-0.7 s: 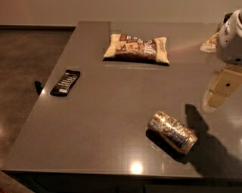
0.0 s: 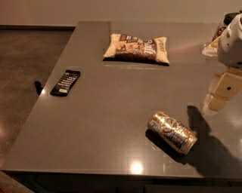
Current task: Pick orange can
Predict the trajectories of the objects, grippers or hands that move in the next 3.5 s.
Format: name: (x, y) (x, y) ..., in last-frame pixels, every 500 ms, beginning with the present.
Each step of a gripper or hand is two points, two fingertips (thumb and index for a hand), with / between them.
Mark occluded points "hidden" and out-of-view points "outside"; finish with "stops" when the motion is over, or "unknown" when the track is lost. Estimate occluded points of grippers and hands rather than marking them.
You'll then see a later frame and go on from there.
orange can: (172, 132) (172, 132) (172, 132) (172, 132) (172, 132) (171, 135) (174, 128) (180, 117)
robot gripper: (208, 114)/(203, 52) (196, 132)/(196, 70) (184, 151)/(190, 87) (172, 165)/(182, 101) (158, 166)/(173, 105) (156, 152)/(167, 115) (159, 139)/(169, 112) (165, 125)/(173, 101)
hand on the left: outside outside outside outside (215, 8)/(217, 10) outside outside (62, 1)/(64, 2)
hand on the right: outside outside outside outside outside (190, 6)/(192, 8) (158, 8)/(161, 10) (111, 10)/(114, 12)

